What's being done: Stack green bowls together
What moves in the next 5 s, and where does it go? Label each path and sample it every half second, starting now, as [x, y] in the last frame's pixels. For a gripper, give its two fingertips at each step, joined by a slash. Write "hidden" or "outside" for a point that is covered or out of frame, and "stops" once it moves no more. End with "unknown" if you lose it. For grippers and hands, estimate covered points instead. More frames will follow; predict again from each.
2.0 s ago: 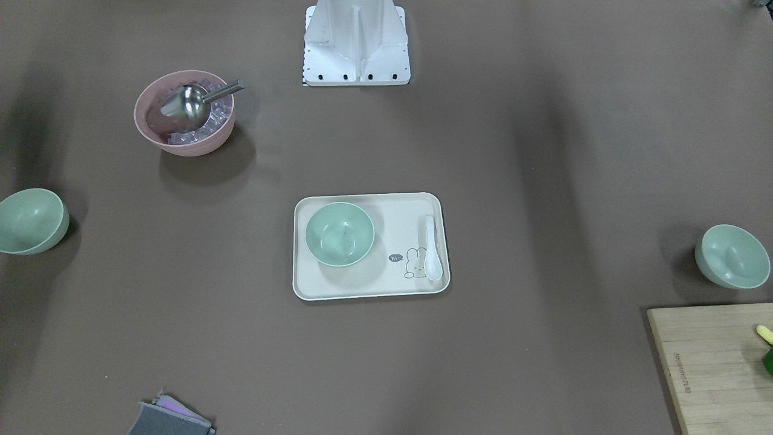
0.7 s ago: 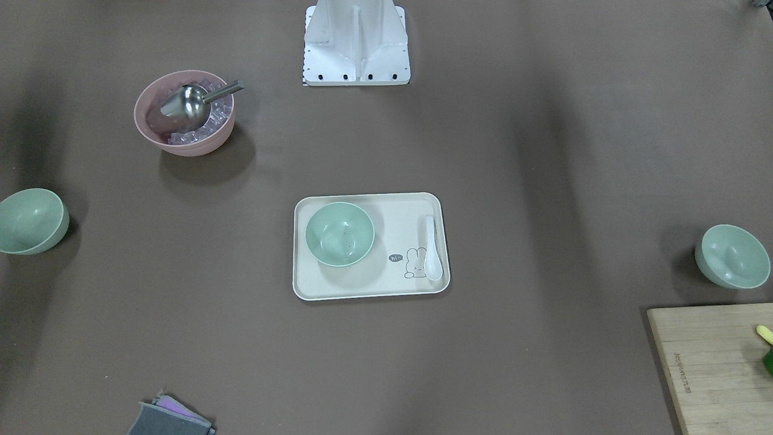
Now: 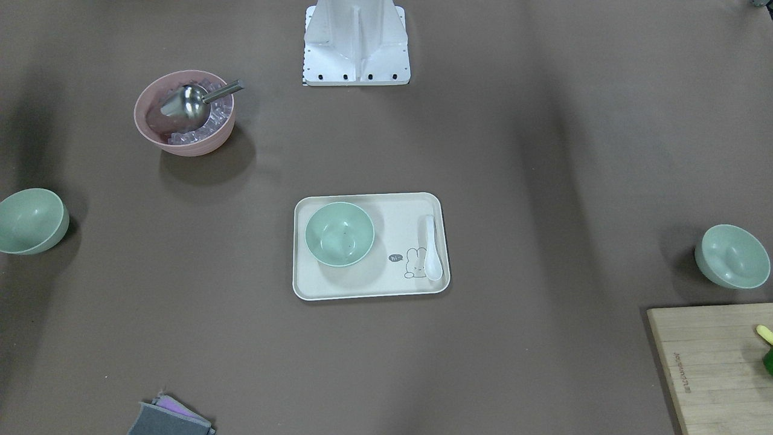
green bowl: [733, 256] [733, 256] [733, 256] [733, 256] [733, 256] [733, 256] [733, 256] [725, 256] [714, 255] [702, 255] [639, 251]
robot's left gripper: outside outside outside outside outside/[741, 252] outside/[738, 249] [764, 246]/[743, 248] [760, 246]/[758, 246] outside [740, 243]/[738, 244] [621, 234]/[619, 235]
robot's right gripper: outside outside outside outside outside outside outside outside outside outside [9, 222]/outside

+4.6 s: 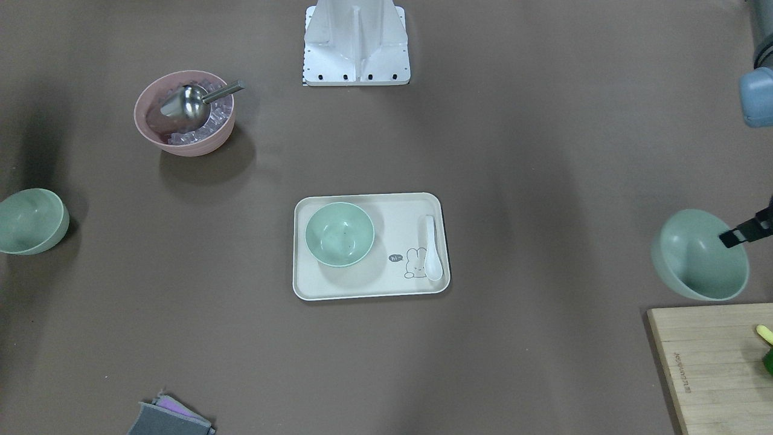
green bowl: [700, 255] [629, 250] [557, 246] [489, 241] [443, 239] [404, 232] [368, 224] [337, 218] [336, 219] [335, 221] [337, 226]
green bowl: [31, 221] [33, 221] [35, 221] [36, 222] [33, 227] [32, 232] [32, 238] [31, 243] [30, 243] [28, 244] [35, 250]
robot's left gripper: [725, 242]/[723, 243] [606, 233]/[604, 234] [546, 230]/[544, 231] [518, 227]/[516, 228] [472, 225]/[470, 226] [420, 221]/[418, 221] [387, 208]/[385, 208] [369, 214]/[367, 214] [365, 218]/[363, 218] [366, 219]/[364, 219] [382, 225]/[354, 225]
robot's right gripper: outside [10, 221]/outside [16, 218]/outside [6, 224]/outside [0, 226]/outside outside outside stops

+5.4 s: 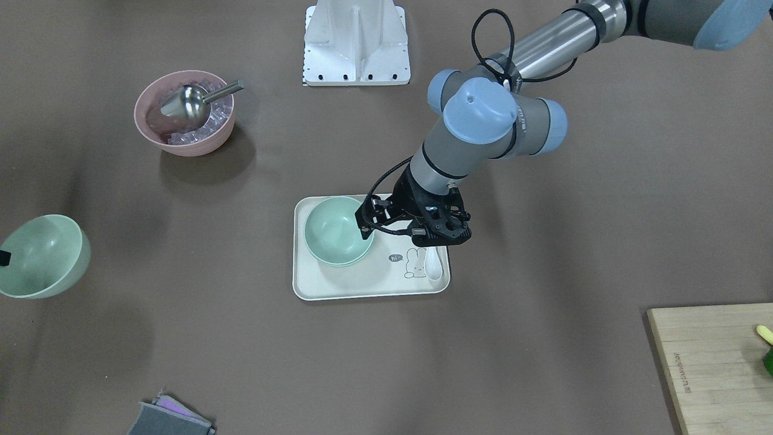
green bowl: [42, 256] [138, 240] [235, 224] [281, 219] [306, 218] [332, 218] [337, 226] stops
robot's left gripper: [408, 233]/[365, 235] [497, 235]/[456, 238] [536, 233]/[496, 236] [538, 234]/[498, 237] [539, 235]/[499, 238] [539, 236]/[500, 239] [540, 236]/[500, 239] [550, 239]/[511, 242] [670, 253]/[625, 258] outside/[772, 236] outside
robot's right gripper: [5, 256]/[3, 256] [115, 253]/[113, 253] [210, 232]/[208, 233] [268, 226]/[266, 227] [298, 227]/[296, 228] [303, 226]/[301, 226] [311, 225]/[292, 230] [312, 226]/[270, 235] [244, 233]/[198, 235] [81, 270]/[27, 270] outside

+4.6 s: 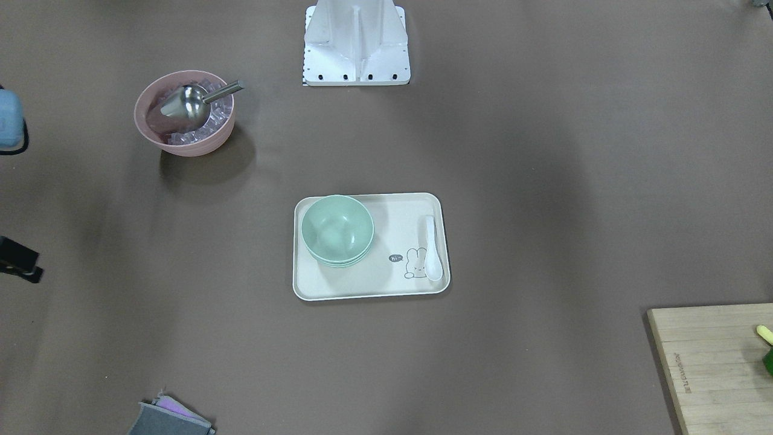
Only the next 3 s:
robot's right gripper: [49, 273]/outside outside outside outside stops

